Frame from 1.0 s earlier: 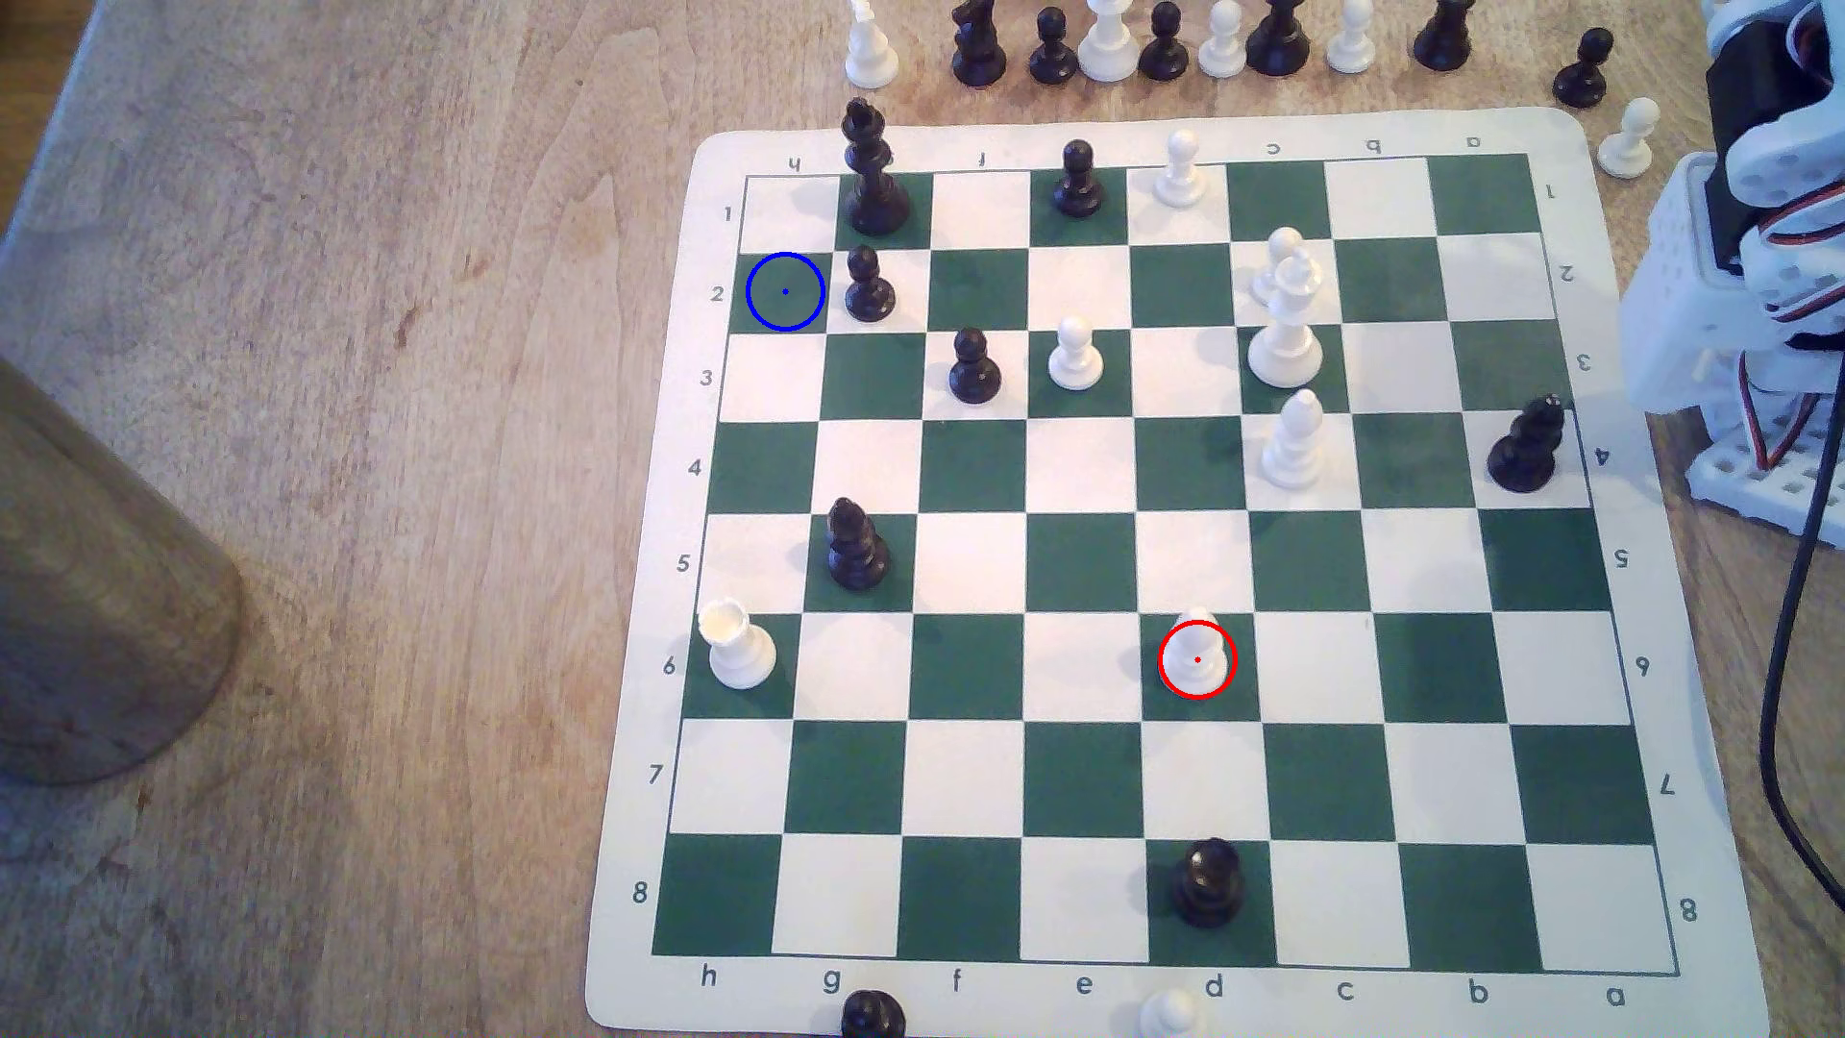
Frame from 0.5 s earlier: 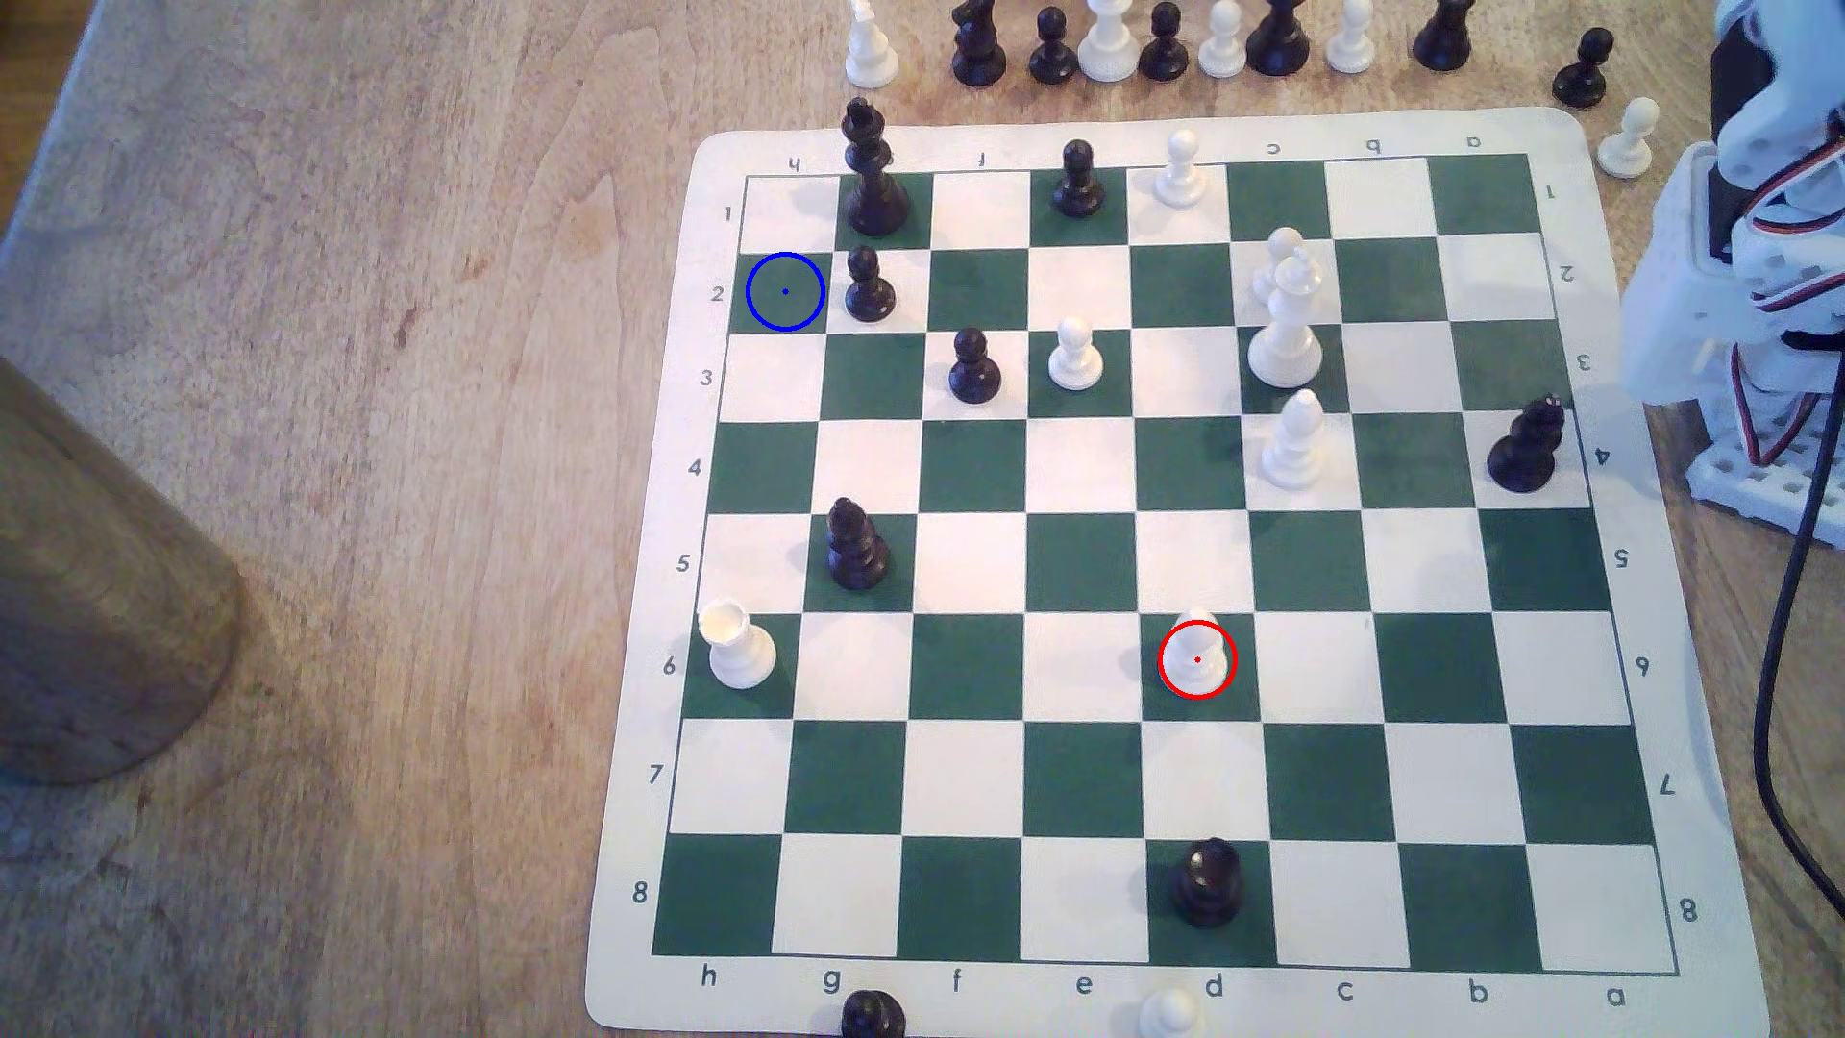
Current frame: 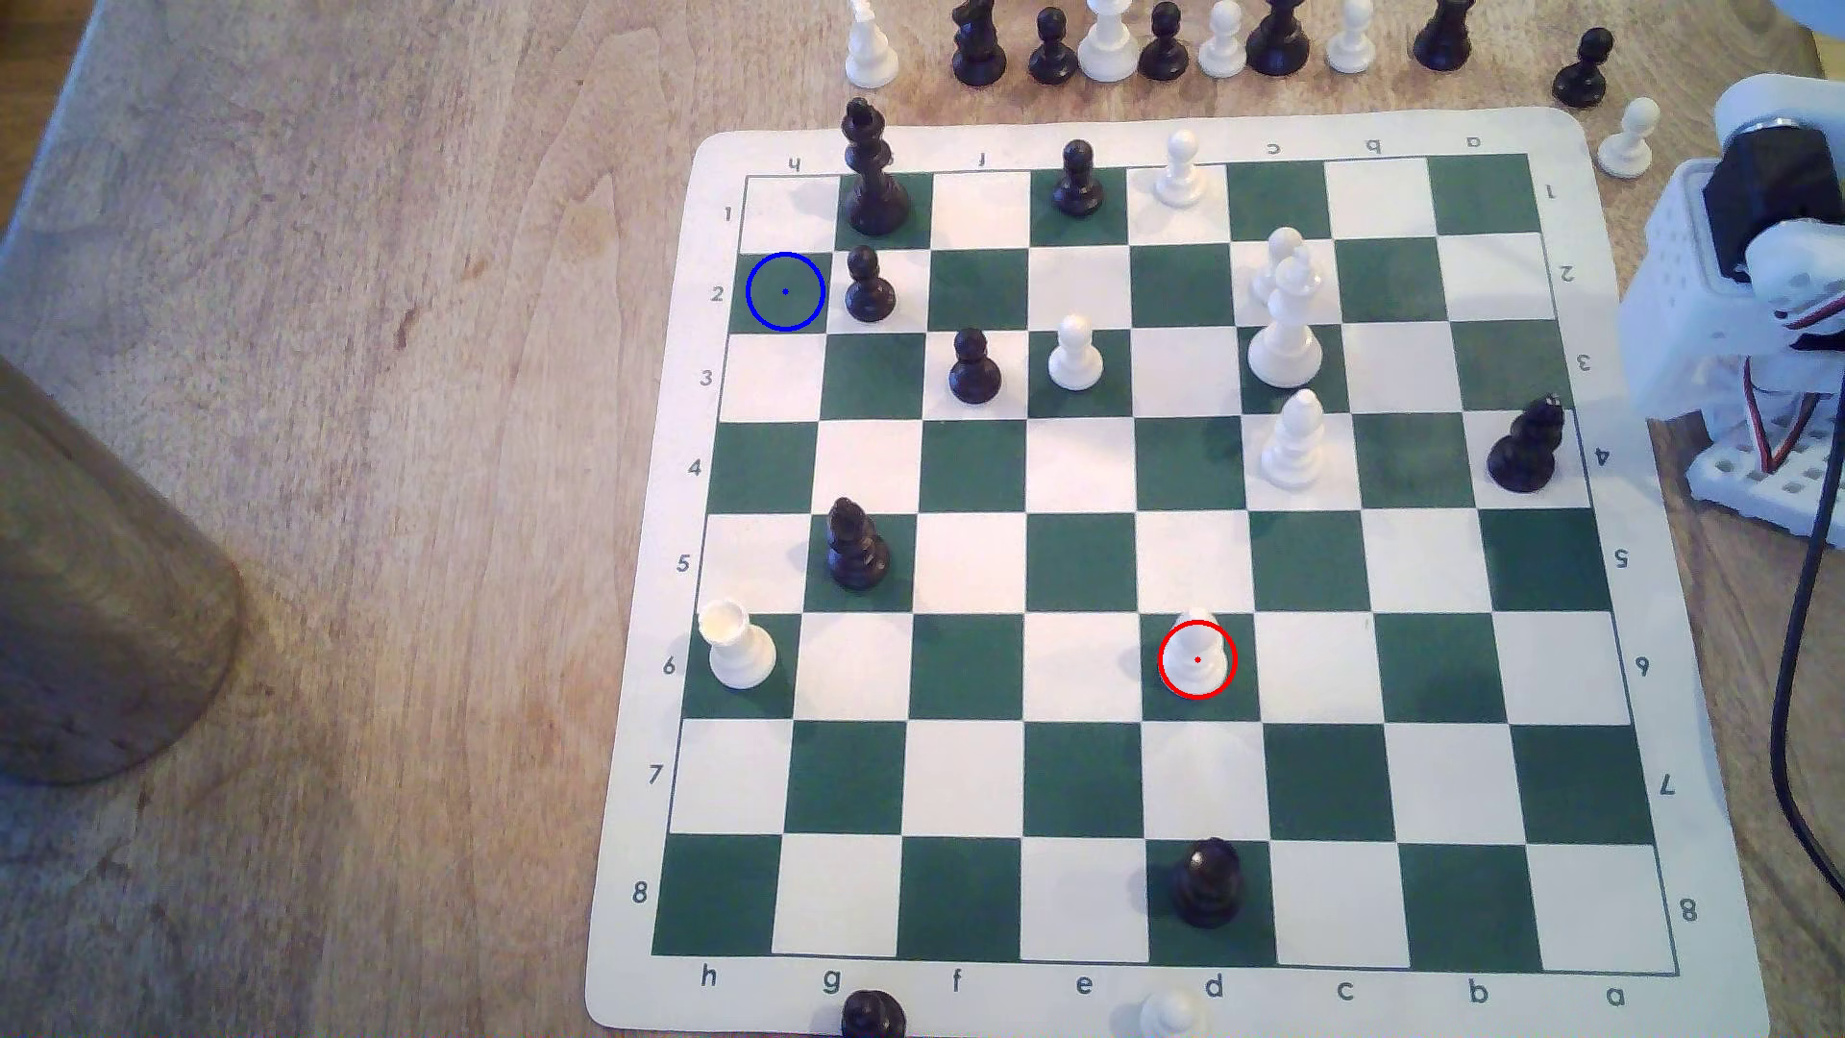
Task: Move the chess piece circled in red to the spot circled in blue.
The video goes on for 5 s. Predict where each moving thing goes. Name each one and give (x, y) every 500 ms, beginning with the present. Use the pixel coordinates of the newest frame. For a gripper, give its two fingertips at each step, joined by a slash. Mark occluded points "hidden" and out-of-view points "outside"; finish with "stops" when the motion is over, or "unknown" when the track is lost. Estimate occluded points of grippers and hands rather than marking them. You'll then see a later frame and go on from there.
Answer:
gripper: outside (1358, 142)/(1358, 143) (1358, 336)/(1359, 337) (1308, 407)/(1313, 417) (1277, 499)/(1292, 532) (1253, 556)/(1271, 592) (1202, 593)/(1227, 649) (1158, 605)/(1179, 662) (1170, 621)/(1176, 635) (1179, 632)/(1195, 673) (1172, 638)/(1200, 715)

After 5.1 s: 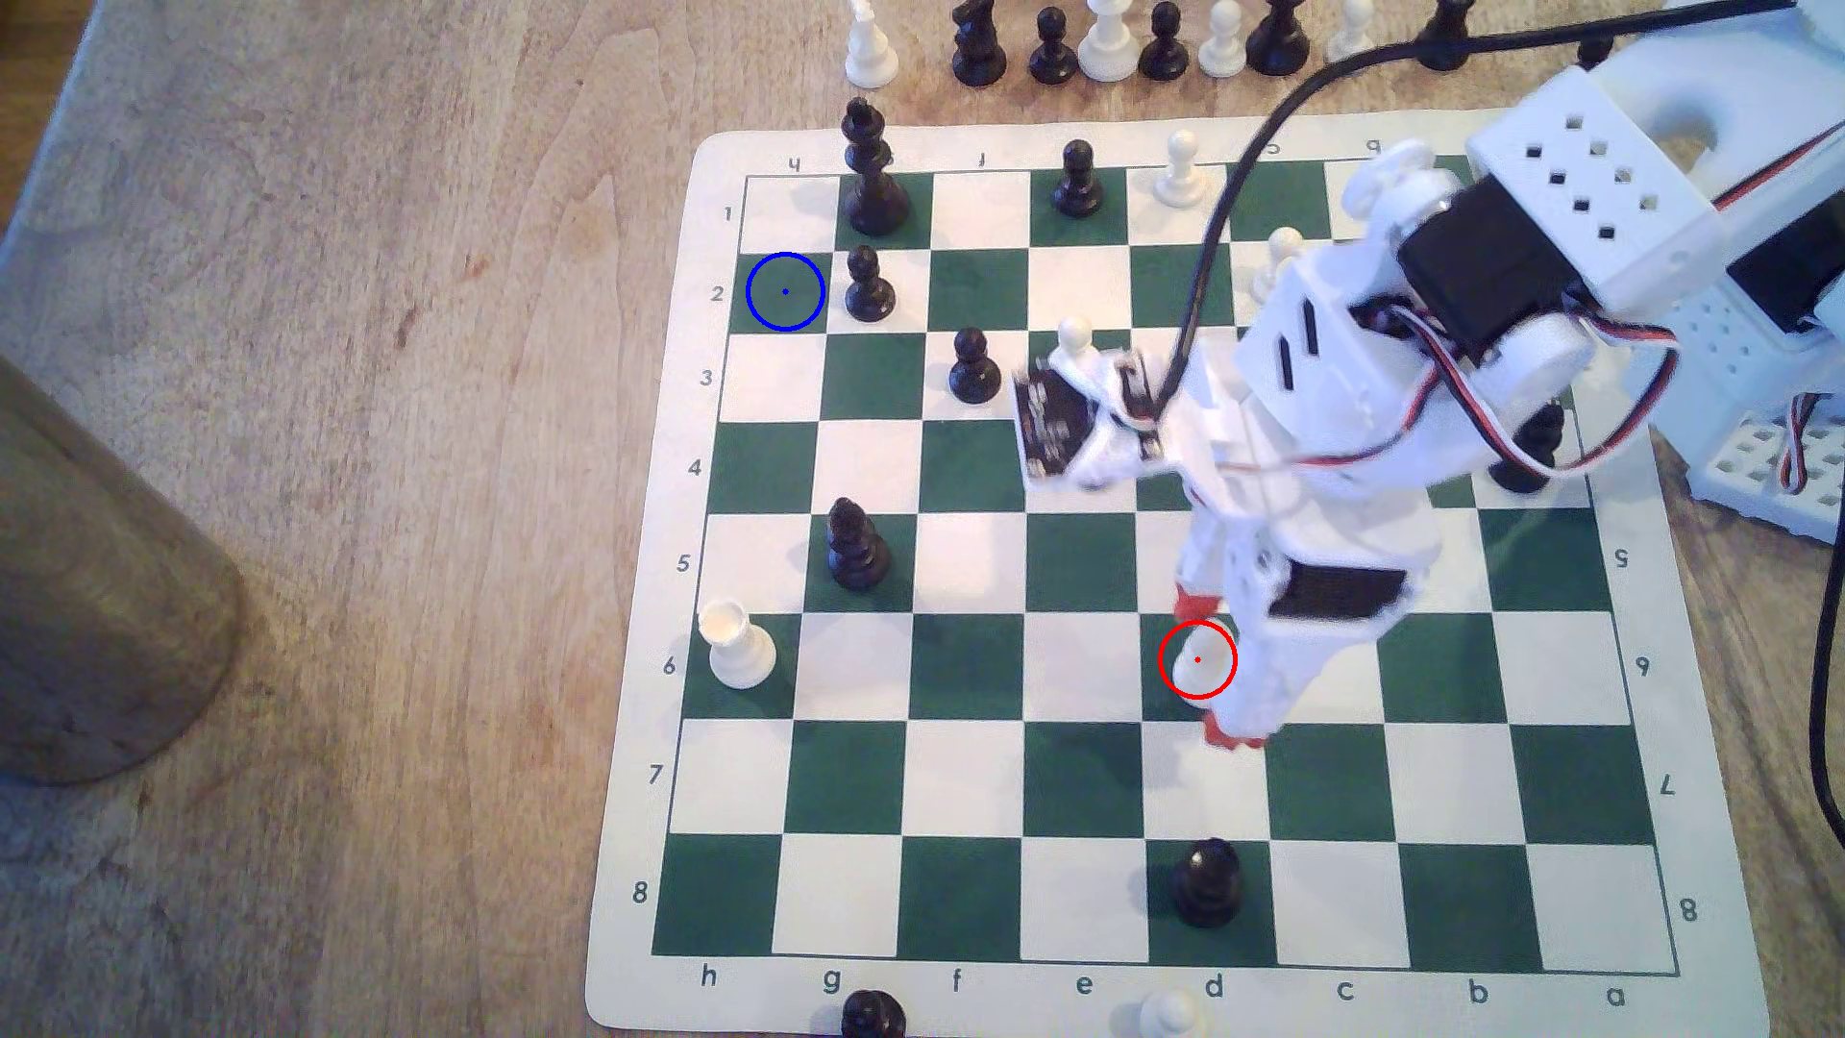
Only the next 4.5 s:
white chess knight: (1205, 655) (1205, 661) (1214, 669) (1040, 491) (878, 320) (787, 239) (766, 256) (773, 277) stops
gripper: (1181, 644)/(1208, 717) (1193, 651)/(1214, 708) (1201, 654)/(1209, 674) (1033, 444)/(1035, 465) (861, 302)/(855, 318) (802, 215)/(793, 229) (787, 232)/(778, 245) (785, 245)/(777, 259) (800, 255)/(769, 306) (803, 222)/(764, 291)

